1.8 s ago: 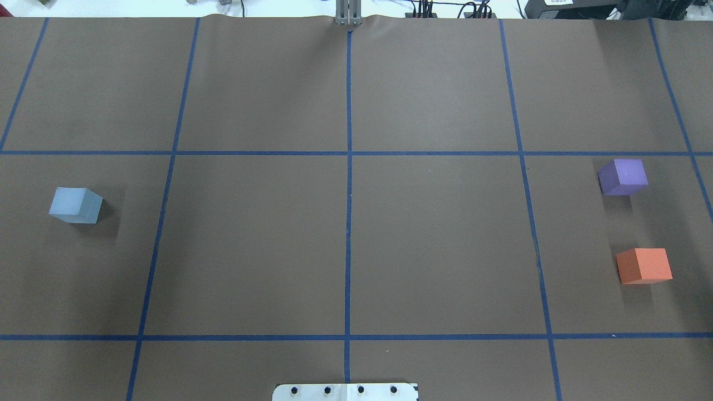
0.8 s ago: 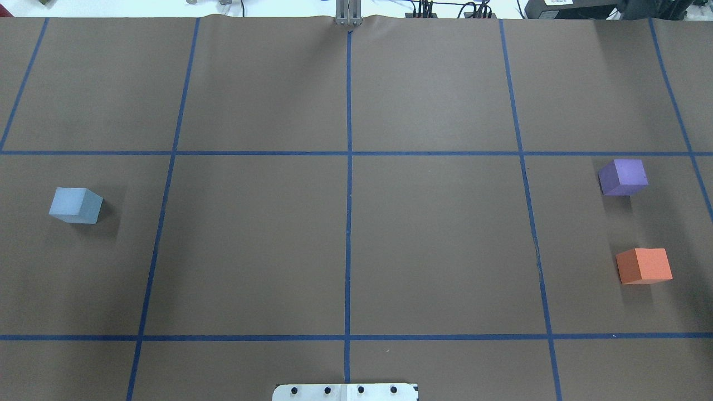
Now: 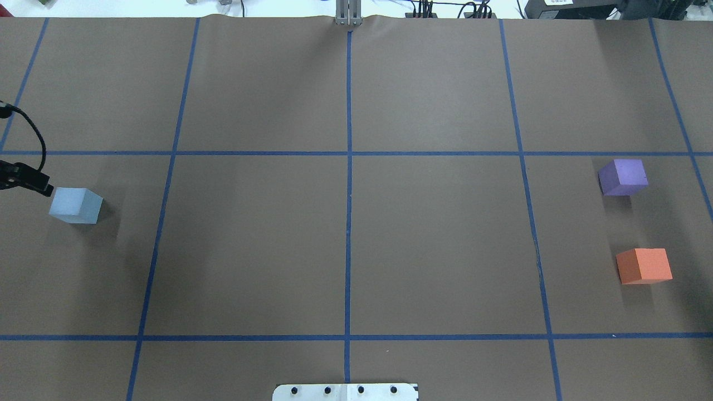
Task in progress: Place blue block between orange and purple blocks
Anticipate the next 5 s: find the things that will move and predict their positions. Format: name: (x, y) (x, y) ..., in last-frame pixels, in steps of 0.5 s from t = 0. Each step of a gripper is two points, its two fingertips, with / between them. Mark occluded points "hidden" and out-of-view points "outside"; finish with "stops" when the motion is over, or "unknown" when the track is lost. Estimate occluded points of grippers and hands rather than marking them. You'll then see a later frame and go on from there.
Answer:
light blue block: (76, 205) (76, 205) (76, 205) (76, 205) (105, 198) (205, 178) (346, 208) (424, 227) (435, 230) stops
robot's left gripper: (9, 186)/(51, 193) (40, 199)/(81, 205) (47, 203)/(88, 207) (59, 207)/(99, 211) (93, 197)/(118, 200) (187, 173)/(217, 173) (345, 214)/(376, 212) (414, 237)/(442, 234) stops

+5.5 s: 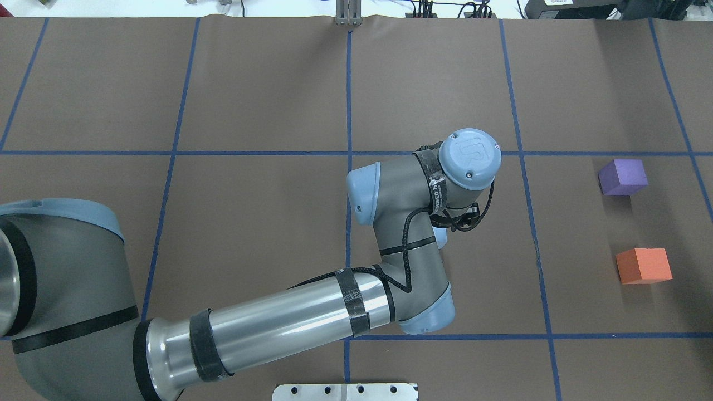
light blue block: (429, 231) (429, 231) (429, 231) (429, 231) (429, 231) (429, 231) (428, 231) (443, 229) (513, 223) (583, 218) (642, 213)
robot's left gripper: (409, 228)/(451, 228) (396, 202)/(440, 200) (282, 184)/(328, 181) (198, 178)/(244, 174) stops
robot's right gripper: outside (652, 145)/(689, 142) (511, 156)/(554, 160) (422, 206)/(465, 212) (412, 226)/(455, 230) (413, 230)/(455, 234) (406, 226)/(446, 229) (409, 224)/(436, 227) (455, 184)/(483, 191) (572, 189)/(601, 192) (619, 207)/(648, 209)

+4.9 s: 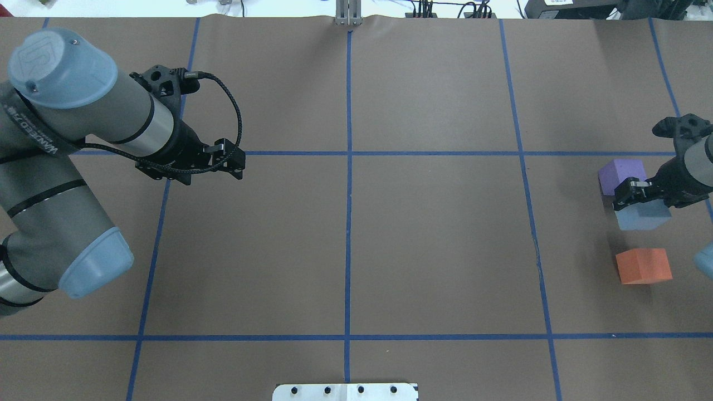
robot's left gripper: (193, 180)/(240, 175) (194, 180)/(241, 175) (194, 180)/(241, 175) (194, 180)/(241, 175) (194, 180)/(241, 175) (194, 180)/(241, 175) (193, 177)/(240, 171) (164, 159)/(212, 155) (43, 130)/(92, 139) outside outside
robot's right gripper: (618, 206)/(647, 208) (621, 209)/(648, 211) (619, 212)/(646, 213) (612, 216)/(639, 216) (608, 213)/(645, 214) (620, 210)/(660, 211) (704, 174)/outside outside outside outside outside

